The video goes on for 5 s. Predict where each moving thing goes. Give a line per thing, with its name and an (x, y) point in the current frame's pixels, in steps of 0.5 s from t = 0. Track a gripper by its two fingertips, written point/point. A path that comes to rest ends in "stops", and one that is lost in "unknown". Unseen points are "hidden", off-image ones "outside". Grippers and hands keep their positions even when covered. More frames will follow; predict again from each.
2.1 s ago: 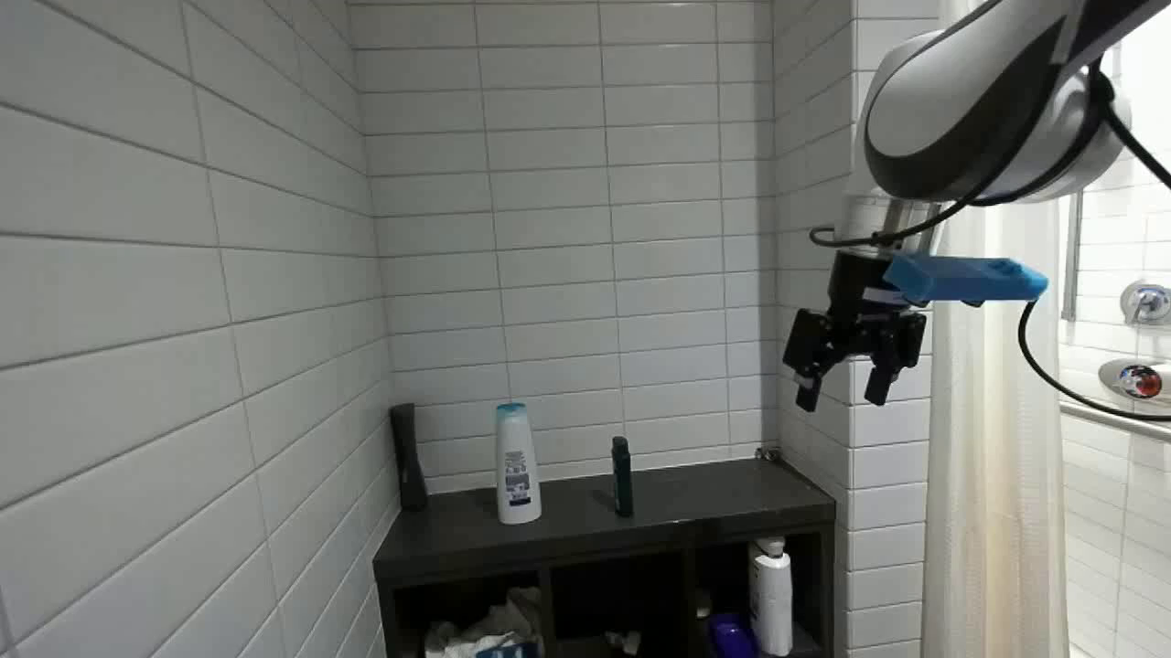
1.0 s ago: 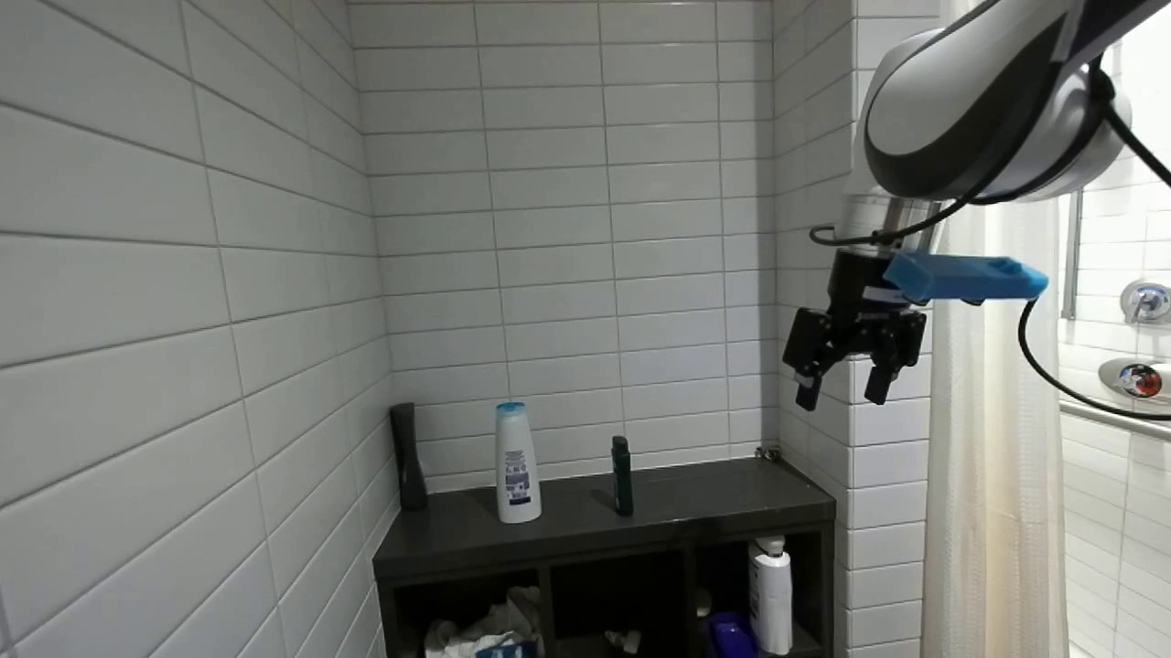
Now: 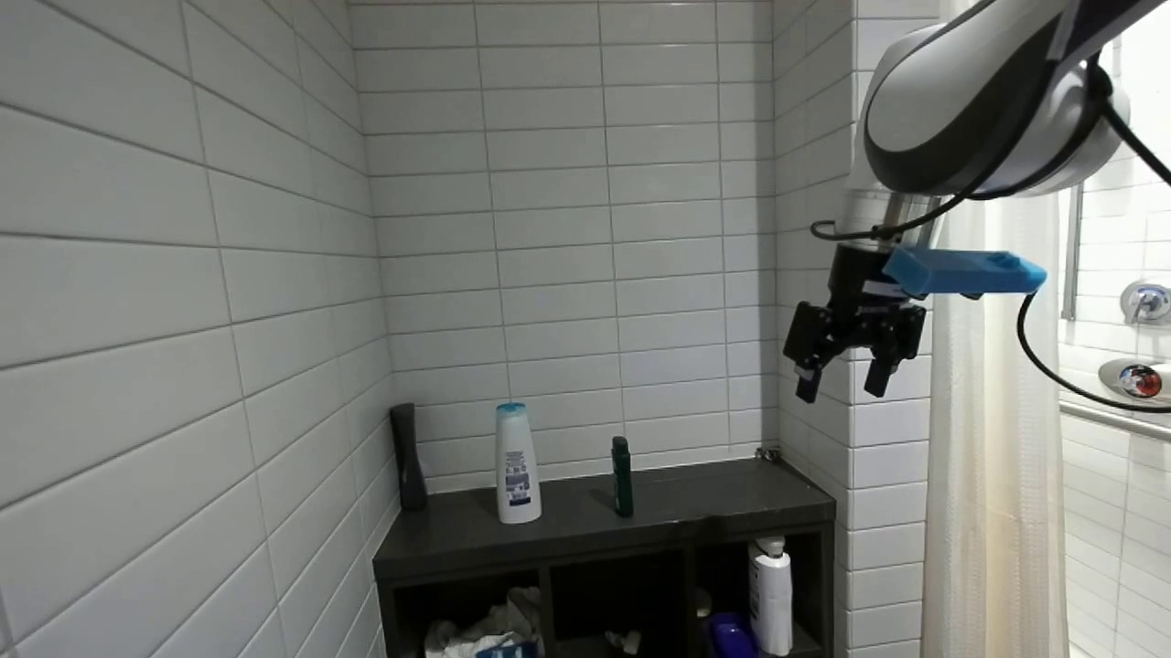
gripper: (867, 399)/(804, 405) (856, 367)/(799, 374) (842, 371)/(794, 381) (846, 382)/(805, 393) (816, 367)/(773, 373) (781, 359)/(736, 364) (808, 388)/(762, 392) (822, 395)/(779, 401) (820, 396)/(777, 402) (777, 380)/(737, 386) (747, 379)/(710, 387)

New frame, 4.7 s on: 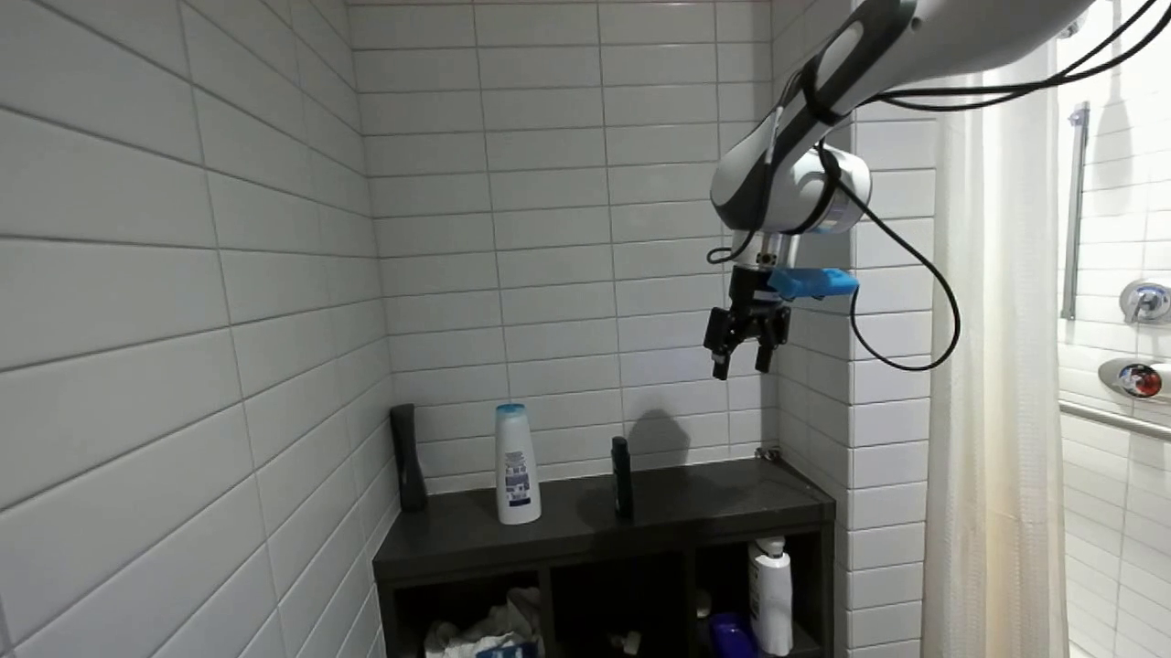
gripper: (760, 376)/(721, 383) (739, 384)/(703, 392) (727, 388)/(695, 397) (712, 384)/(681, 393) (707, 383)/(676, 393) (708, 389)/(677, 399) (692, 383)/(662, 393) (678, 384)/(649, 393) stops

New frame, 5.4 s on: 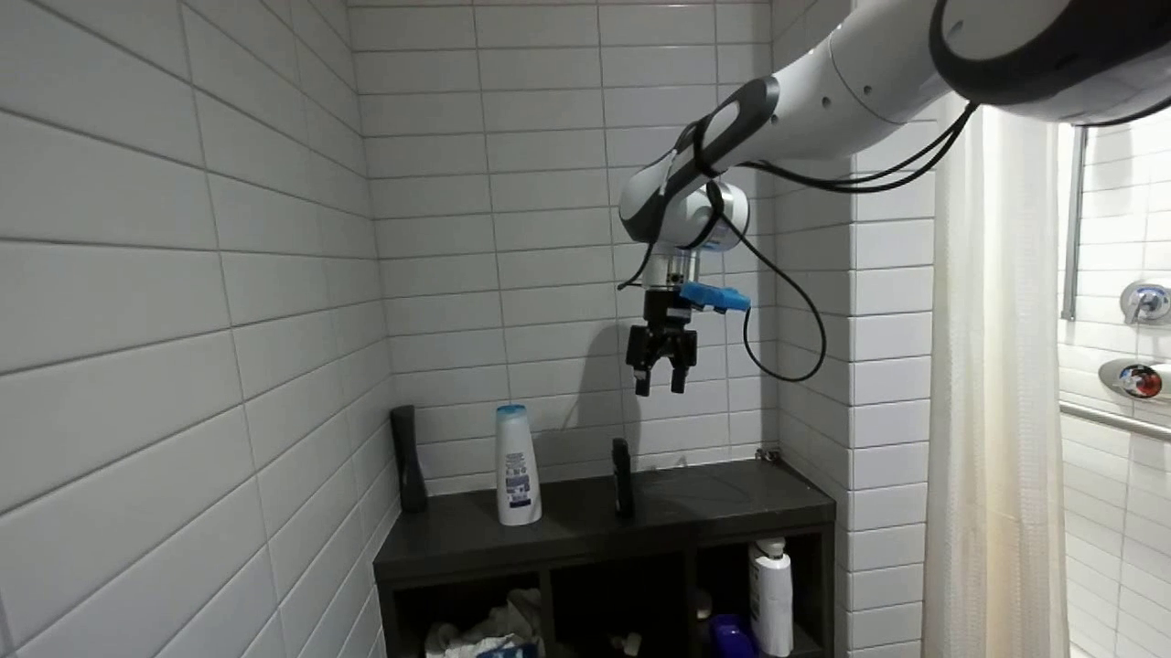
gripper: (676, 395)/(644, 398) (684, 399)/(644, 399) (685, 414)/(645, 414) (692, 421)/(654, 423) (689, 422)/(652, 424) (672, 413)/(635, 419) (668, 420)/(633, 427) (672, 425)/(639, 433) (669, 426)/(636, 434) (662, 407)/(631, 418) (654, 412)/(626, 425)

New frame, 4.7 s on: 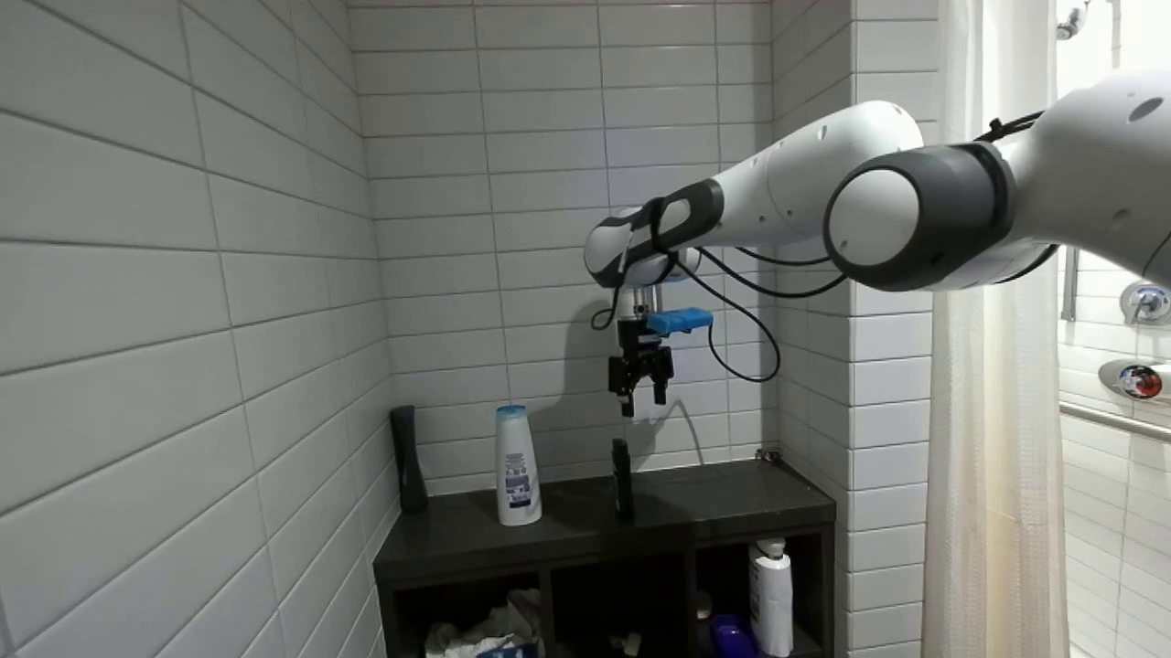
gripper: (660, 406)/(630, 417) (651, 417)/(623, 430) (646, 425)/(621, 439) (624, 422)/(597, 432) (617, 422)/(587, 430) (617, 422)/(588, 430) (609, 423)/(579, 430) (588, 422)/(553, 425) (577, 421)/(542, 424) (573, 419)/(538, 423) (568, 404)/(540, 416)

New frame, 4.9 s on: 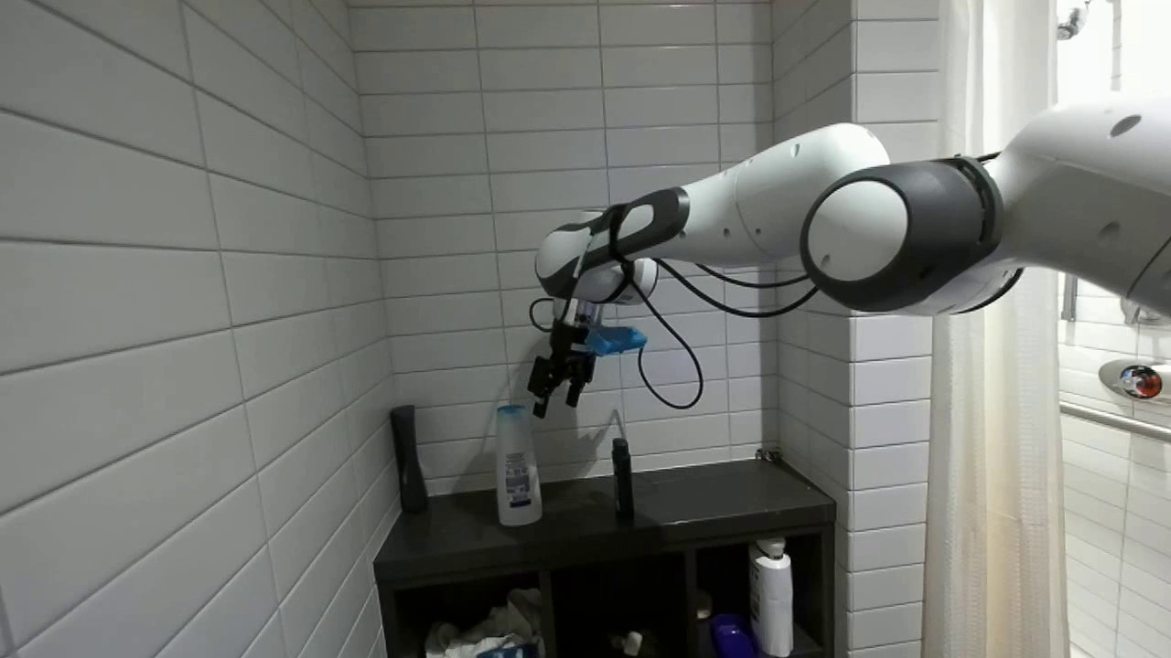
gripper: (570, 407)/(540, 417) (558, 397)/(541, 416) (555, 400)/(559, 423) (546, 398)/(565, 421) (535, 392)/(560, 415) (521, 388)/(548, 412) (519, 396)/(546, 418) (525, 405)/(553, 426) (525, 405)/(555, 425) (523, 399)/(555, 420) (519, 395)/(552, 416)

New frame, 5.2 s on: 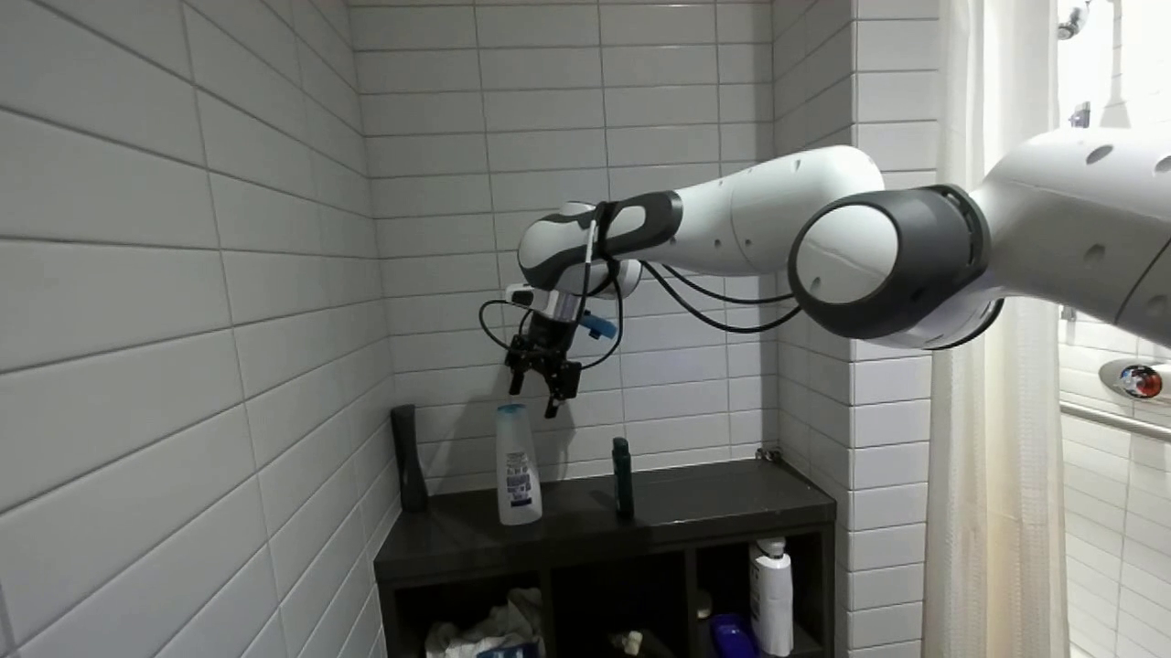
gripper: (515, 396)/(549, 418) (518, 405)/(552, 427) (516, 406)/(537, 420) (510, 412)/(513, 414) (511, 414)/(512, 414) (518, 409)/(519, 410) (519, 402)/(535, 415) (538, 396)/(566, 419) (537, 400)/(567, 422) (527, 400)/(558, 423) (522, 398)/(556, 420)

